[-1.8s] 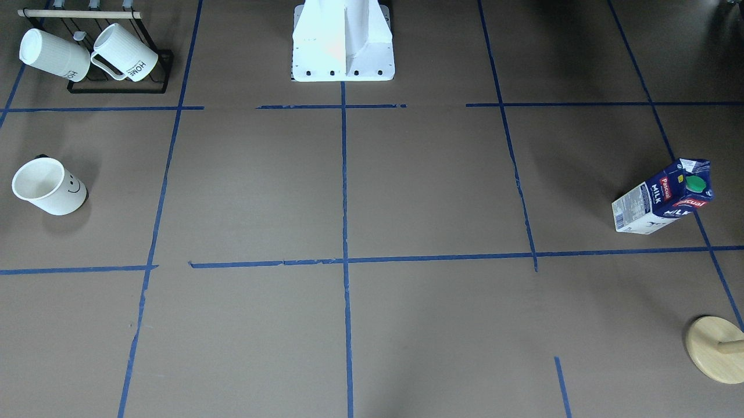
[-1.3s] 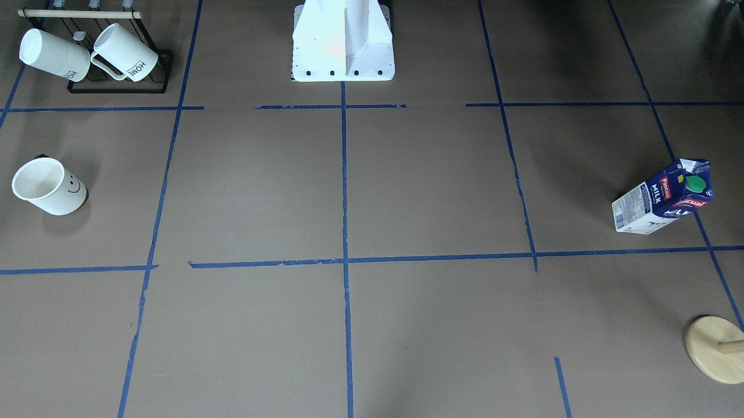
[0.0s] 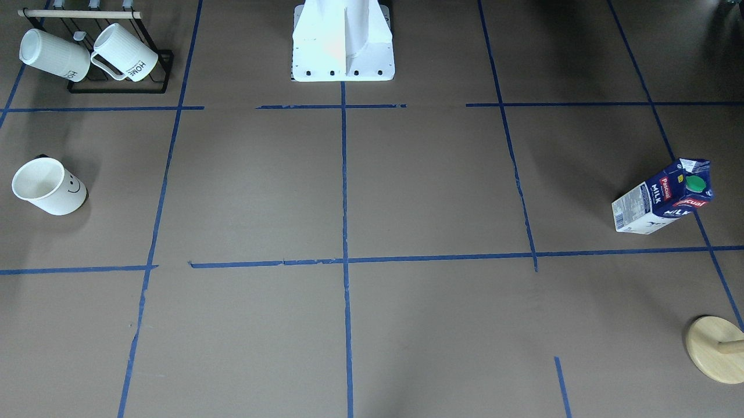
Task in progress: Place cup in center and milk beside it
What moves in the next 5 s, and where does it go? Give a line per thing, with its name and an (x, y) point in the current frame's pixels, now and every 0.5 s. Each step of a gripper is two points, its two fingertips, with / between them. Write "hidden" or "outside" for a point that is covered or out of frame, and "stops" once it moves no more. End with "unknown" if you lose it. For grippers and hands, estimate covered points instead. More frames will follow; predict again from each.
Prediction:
white cup with black handle: (50, 186) (51, 186) (53, 186) (89, 182) (165, 176) (224, 191) (283, 206) (330, 218) stops
robot's left gripper: outside outside outside outside outside outside outside outside outside/(723, 141) (721, 176)/(676, 173) (714, 186)/(671, 183)
robot's right gripper: outside (38, 178)/outside (52, 185)/(20, 190) (45, 188)/(40, 189) (155, 179)/(152, 180) (292, 183)/(289, 184) (313, 213)/(310, 212) (317, 216)/(306, 215) (284, 198)/(245, 198) (215, 181)/(172, 183) (213, 180)/(170, 183)

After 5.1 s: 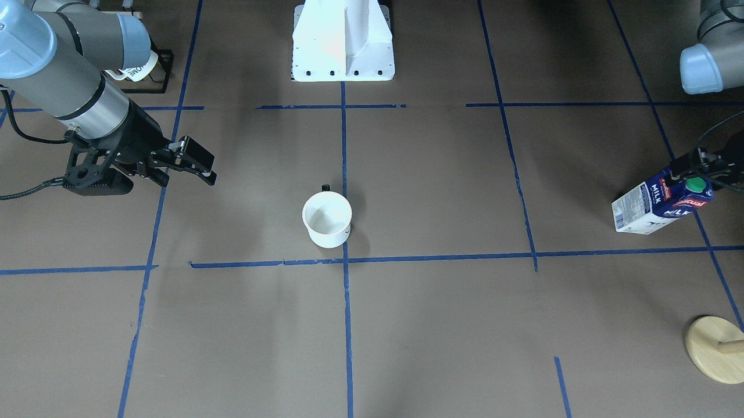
blue and white milk carton: (663, 197) (661, 197) (587, 199) (503, 202) (418, 204) (388, 205) (376, 205) (370, 206) stops
robot's left gripper: (710, 187)/(667, 183) (693, 189)/(650, 185) (671, 192)/(651, 190) (559, 167)/(538, 167) (435, 181)/(414, 184) (394, 198)/(375, 200) (385, 196)/(366, 198) (386, 197)/(357, 200) (423, 174)/(370, 178) (499, 157)/(446, 157) (665, 174)/(609, 168)
robot's right gripper: (213, 180)/(170, 182) (218, 179)/(175, 181) (217, 173)/(174, 175) (172, 161)/(130, 163) (156, 158)/(114, 160) (156, 160)/(114, 162) (159, 159)/(116, 161) (160, 159)/(118, 161) (162, 159)/(119, 161) (150, 156)/(107, 158) (7, 144)/outside

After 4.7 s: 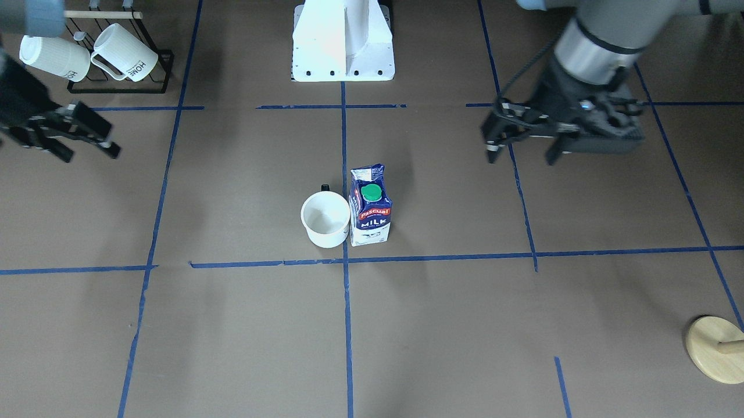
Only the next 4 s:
robot's left gripper: (541, 162)/(487, 160) (742, 176)/(683, 166) outside outside outside outside stops
robot's right gripper: (115, 154)/(72, 158) outside outside outside outside outside stops

